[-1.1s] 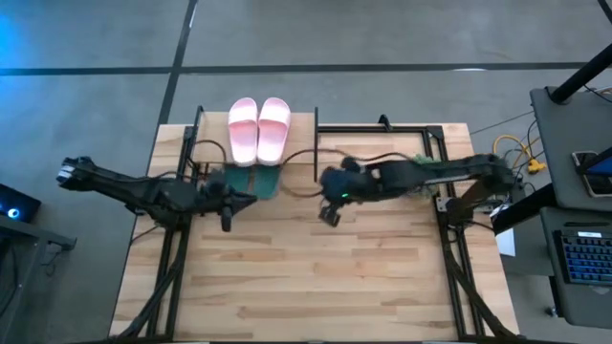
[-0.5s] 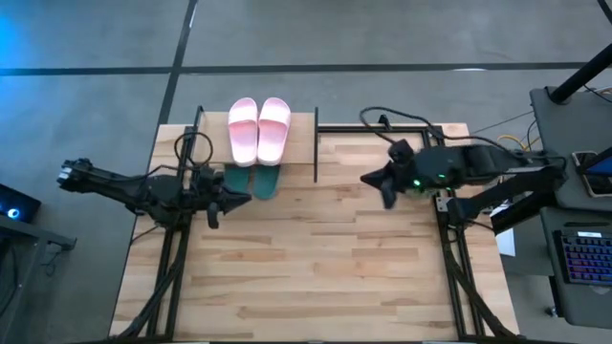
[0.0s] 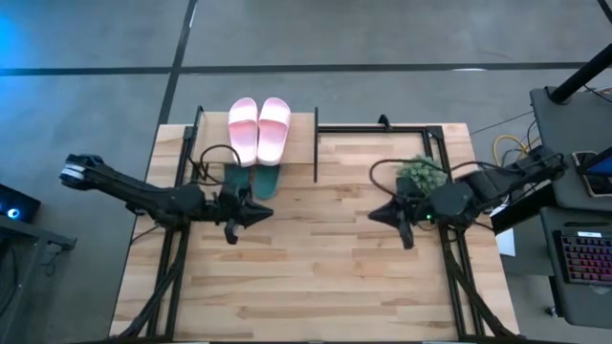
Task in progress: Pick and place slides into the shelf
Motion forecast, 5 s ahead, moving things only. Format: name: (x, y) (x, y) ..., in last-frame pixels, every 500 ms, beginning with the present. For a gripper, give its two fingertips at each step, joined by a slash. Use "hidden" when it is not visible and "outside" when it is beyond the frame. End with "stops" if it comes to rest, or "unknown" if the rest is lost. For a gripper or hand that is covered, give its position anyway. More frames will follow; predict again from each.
robot's left gripper: (268, 208)/(268, 208) (250, 201)/(249, 201) (242, 191)/(242, 192) (245, 186)/(245, 186) (227, 175)/(227, 175) (229, 178)/(229, 178) (235, 192)/(235, 192) (236, 201)/(236, 202) (232, 206)/(232, 207) stops
robot's right gripper: (366, 214)/(366, 214) (406, 192)/(406, 192) (411, 201)/(411, 201) (415, 200)/(415, 200) (420, 198)/(420, 198) (422, 199)/(422, 199) (395, 223)/(395, 223) (392, 229)/(392, 229) (404, 219)/(404, 219) (394, 209)/(394, 209) (384, 191)/(384, 191)

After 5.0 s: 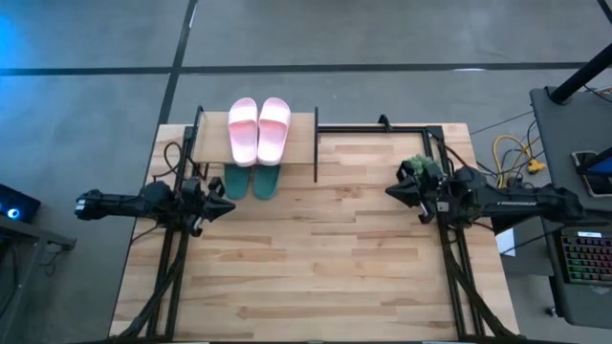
robot's right gripper: (384, 191)/(384, 191) (389, 189)/(389, 189) (402, 190)/(402, 190) (395, 194)/(395, 194) (393, 195)/(393, 195) (392, 196)/(392, 196) (386, 203)/(386, 203) stops

